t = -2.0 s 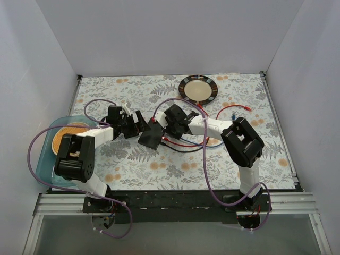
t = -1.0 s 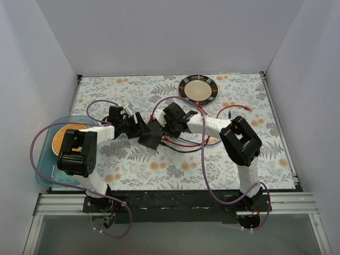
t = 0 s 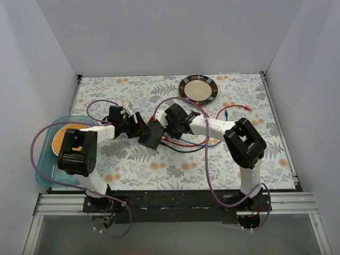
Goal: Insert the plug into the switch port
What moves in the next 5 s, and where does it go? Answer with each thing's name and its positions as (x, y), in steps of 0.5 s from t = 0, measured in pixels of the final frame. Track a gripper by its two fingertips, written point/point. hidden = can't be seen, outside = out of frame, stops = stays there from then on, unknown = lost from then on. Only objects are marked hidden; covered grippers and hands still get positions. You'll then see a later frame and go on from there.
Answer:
black network switch: (154, 133) (154, 133) (154, 133) (154, 133) (154, 133) (154, 133) (154, 132) (154, 130) (156, 129) stops
robot's left gripper: (142, 134)/(150, 130) (143, 134)/(150, 130) (143, 133)/(150, 130) (143, 133)/(150, 130) (143, 133)/(150, 130) (144, 133)/(150, 130) (144, 131)/(150, 128) (146, 127)/(152, 125) (148, 125)/(154, 124) (151, 123)/(158, 123) (151, 124)/(158, 124)

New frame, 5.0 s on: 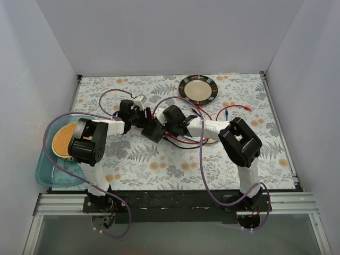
red ethernet cable: (229, 123) (229, 123) (229, 123) (229, 123) (229, 123) (229, 123) (229, 123) (229, 123) (229, 123) (230, 122) (230, 115)
robot's left gripper: (151, 124)/(158, 124) (152, 124)/(158, 125) (151, 124)/(158, 125) (145, 130)/(159, 129) (138, 119)/(152, 117) (136, 118)/(150, 115) (137, 121)/(151, 117) (137, 122)/(151, 118) (137, 121)/(152, 119) stops
robot's right gripper: (172, 130)/(172, 130) (171, 130)/(171, 130) (172, 130)/(172, 130) (165, 135)/(169, 129) (169, 140)/(180, 128) (180, 140)/(195, 130) (184, 126)/(200, 119) (217, 103)/(232, 104) (229, 103)/(243, 107) (226, 102)/(240, 107) (225, 99)/(234, 101)

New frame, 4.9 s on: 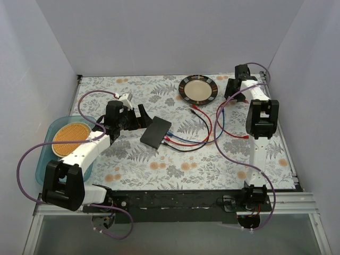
red ethernet cable: (229, 117) (235, 105) (242, 109) (211, 126) (196, 132) (186, 137) (182, 138) (182, 135) (183, 133) (184, 136) (189, 135)
robot's left gripper: (138, 123)/(153, 121) (139, 123)/(153, 121) (139, 123)/(154, 121) (147, 121)/(159, 120) (156, 124)/(163, 121) (161, 125)/(163, 123) (162, 124)/(163, 124) (160, 119)/(161, 119) (159, 119)/(160, 119) (149, 118)/(160, 116) (150, 118)/(160, 117)
robot's right gripper: (227, 99)/(237, 101) (223, 99)/(223, 99) (228, 97)/(228, 97) (197, 117)/(197, 117) (176, 133)/(176, 133) (169, 141)/(169, 141) (165, 145)/(170, 136) (150, 132)/(156, 127) (155, 127)/(156, 127) (161, 136)/(161, 135) (168, 138)/(169, 137)

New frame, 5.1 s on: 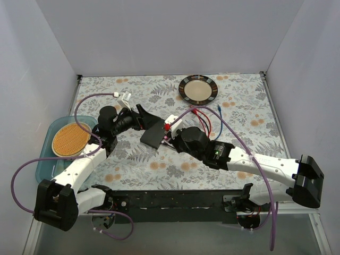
red ethernet cable: (190, 134) (187, 133) (186, 132) (185, 132) (184, 132) (184, 131) (184, 131) (185, 131) (185, 131) (196, 122) (195, 122)
robot's left gripper: (151, 118)/(161, 118) (161, 122)/(166, 124) (164, 123)/(166, 124) (164, 121)/(164, 121) (163, 119)/(163, 119) (162, 119)/(163, 119) (162, 119)/(163, 119) (162, 119)/(163, 119) (154, 119)/(165, 120) (139, 119)/(153, 117) (141, 127)/(154, 123)
robot's right gripper: (169, 137)/(169, 136) (163, 131)/(164, 131) (162, 130)/(163, 129) (155, 133)/(168, 123) (163, 130)/(176, 122) (161, 133)/(171, 127) (160, 131)/(168, 126) (163, 129)/(163, 129) (164, 128)/(164, 128) (181, 128)/(181, 128) (181, 135)/(181, 135)

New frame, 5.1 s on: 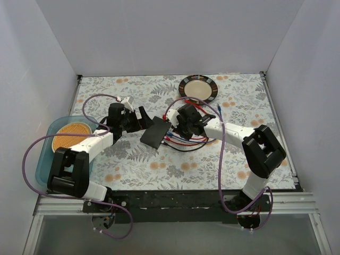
robot's left gripper: (141, 126)/(154, 123) (144, 124)/(157, 121) (147, 124)/(158, 122) (148, 124)/(157, 122) (148, 125)/(156, 123) (147, 125)/(155, 124) (148, 125)/(154, 123) stops
robot's right gripper: (181, 135)/(181, 135) (181, 135)/(181, 135) (181, 133)/(181, 133) (181, 132)/(181, 132) (178, 134)/(178, 134) (177, 132)/(177, 132) (176, 132)/(176, 132) stops

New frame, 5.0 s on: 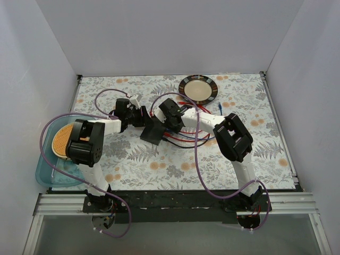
blue ethernet cable: (202, 131) (202, 132) (202, 132) (202, 132) (203, 134) (204, 140) (205, 144) stops
red ethernet cable: (195, 130) (195, 131) (195, 131) (195, 131) (196, 132) (197, 137) (198, 139) stops
black ethernet cable: (193, 135) (193, 135) (193, 135) (193, 135) (194, 137) (195, 140) (196, 143) stops
robot's left gripper: (149, 123)/(154, 122) (152, 121)/(158, 121) (153, 119)/(160, 119) (156, 117)/(162, 118) (158, 118)/(164, 119) (163, 119)/(168, 121) (168, 119)/(173, 122) (168, 120)/(173, 123) (170, 120)/(174, 124) (170, 121)/(175, 125) (167, 120)/(175, 124)
robot's right gripper: (175, 130)/(175, 130) (175, 133)/(175, 133) (175, 132)/(175, 132) (177, 131)/(177, 131) (179, 132)/(179, 132) (181, 136)/(181, 136) (184, 137)/(184, 137) stops

